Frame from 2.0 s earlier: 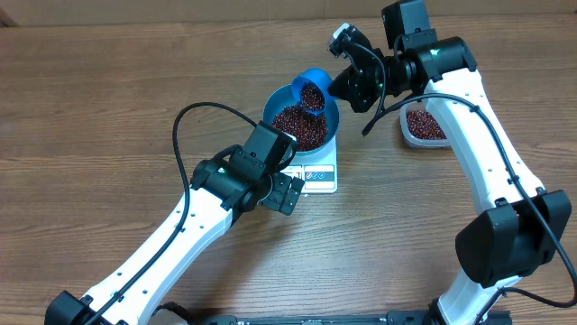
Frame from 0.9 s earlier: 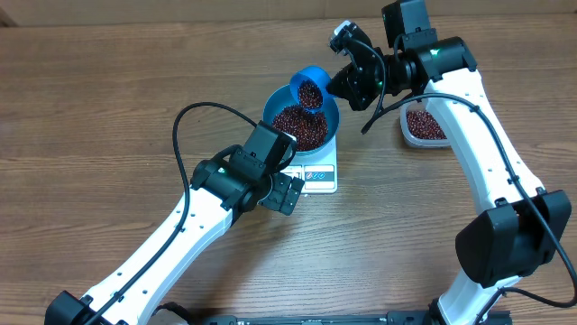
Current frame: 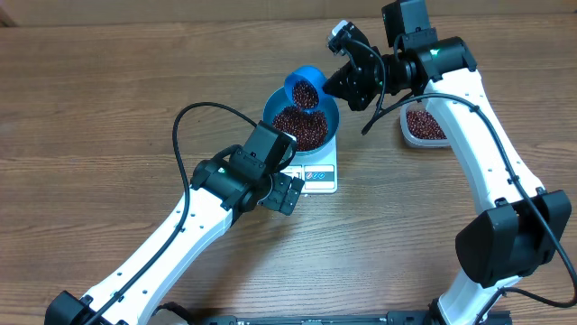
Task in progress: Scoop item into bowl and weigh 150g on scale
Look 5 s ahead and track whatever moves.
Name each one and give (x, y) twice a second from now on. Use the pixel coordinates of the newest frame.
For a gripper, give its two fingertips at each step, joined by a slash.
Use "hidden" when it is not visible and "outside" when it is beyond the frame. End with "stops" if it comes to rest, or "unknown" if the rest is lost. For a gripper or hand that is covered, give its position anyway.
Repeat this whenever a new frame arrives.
blue measuring scoop: (315, 88) (315, 87) (315, 87) (315, 87) (316, 88) (316, 87) (317, 89) (317, 89) (316, 88) (315, 86) (324, 77)

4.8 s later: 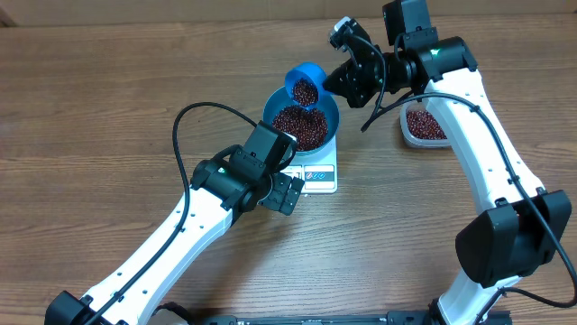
blue measuring scoop: (315, 84) (338, 67) (388, 58) (458, 71) (453, 109) (447, 113) (441, 117) (442, 120) (446, 122) stops
robot's right gripper: (327, 84)/(327, 84) (332, 73)/(332, 73) (400, 54)/(400, 54) (488, 75)/(488, 75) (470, 110)/(470, 110) (468, 117)/(468, 117) (458, 116)/(458, 116) (459, 115)/(463, 118) (464, 98)/(488, 107) (494, 76)/(529, 91) (430, 69)/(464, 81)

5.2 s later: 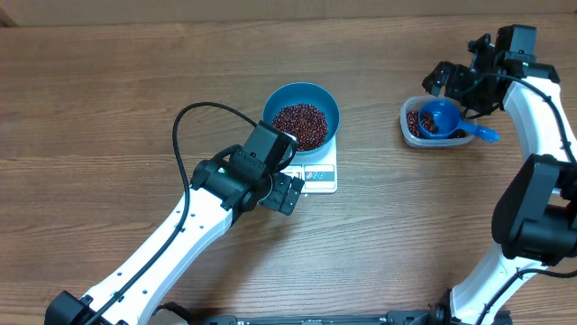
robot's right gripper: (426, 85)/(461, 97) (427, 85)/(463, 98) (427, 86)/(463, 98) (427, 86)/(463, 98) (427, 86)/(463, 98) (427, 86)/(463, 98) (423, 85)/(460, 97) (403, 46)/(449, 47) (429, 52)/(483, 52) (419, 109)/(470, 113) (395, 147)/(437, 147)

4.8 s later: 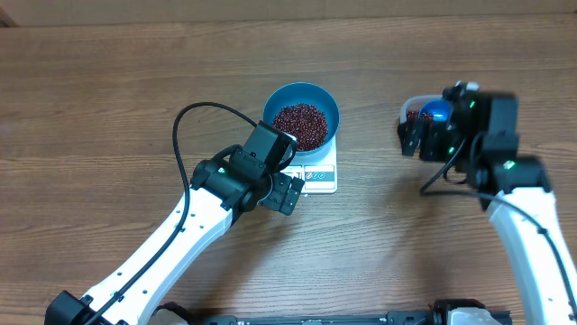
robot's left gripper: (250, 173)/(292, 191) (250, 173)/(292, 191) (250, 173)/(292, 191) (250, 173)/(292, 191) (250, 173)/(292, 191) (250, 173)/(292, 191) (250, 173)/(292, 191) (250, 173)/(292, 191) (250, 173)/(292, 191) (235, 148)/(281, 166) (198, 160)/(243, 169)
robot's right gripper: (401, 130)/(445, 132) (393, 162)/(433, 160) (391, 189)/(431, 186) (393, 195)/(434, 191) (403, 186)/(447, 180) (407, 184)/(454, 177) stops

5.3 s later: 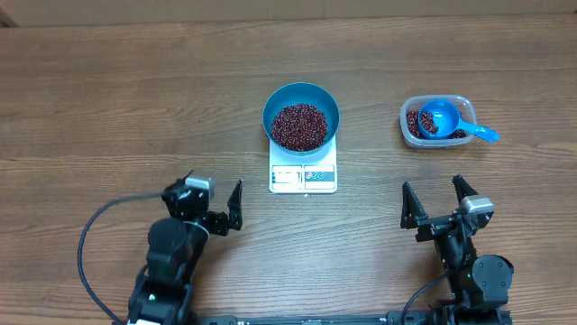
robot's left gripper: (196, 174)/(240, 183) (195, 187)/(238, 197) (166, 188)/(214, 192) (157, 189)/(206, 191) stops

